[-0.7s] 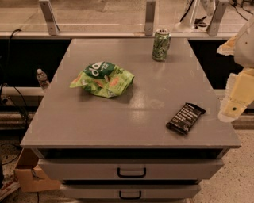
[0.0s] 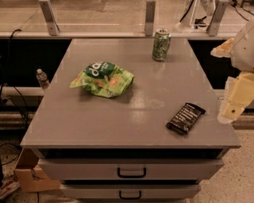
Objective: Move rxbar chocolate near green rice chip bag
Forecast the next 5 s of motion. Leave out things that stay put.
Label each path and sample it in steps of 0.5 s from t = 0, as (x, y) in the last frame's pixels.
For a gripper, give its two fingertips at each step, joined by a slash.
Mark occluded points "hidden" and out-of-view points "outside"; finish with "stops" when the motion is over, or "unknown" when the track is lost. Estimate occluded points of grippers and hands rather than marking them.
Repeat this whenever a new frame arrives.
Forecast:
black chocolate rxbar: (186, 119) (186, 119) (186, 119) (186, 119) (186, 119) (186, 119) (186, 114) (187, 108) (188, 99) (185, 88) (166, 79)
robot gripper: (212, 53)/(223, 121) (196, 64)/(216, 125) (180, 74)/(208, 130) (170, 84)/(202, 132) (172, 93)/(197, 131) (174, 102)/(193, 130) (176, 104)/(190, 125) (178, 103)/(188, 118) (179, 94)/(187, 108) (176, 82)/(184, 98) (156, 75)/(165, 90)

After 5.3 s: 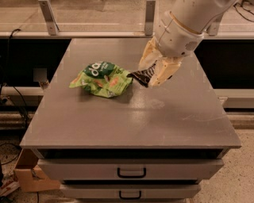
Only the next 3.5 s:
black chocolate rxbar: (150, 74) (129, 81) (123, 85) (120, 85) (121, 93) (122, 101) stops
robot gripper: (139, 71)/(150, 86) (119, 77)/(130, 92) (112, 81)/(123, 94) (109, 82)/(120, 95) (108, 82)/(124, 97) (109, 78)/(131, 99) (114, 71)/(142, 102) (119, 63)/(153, 105)

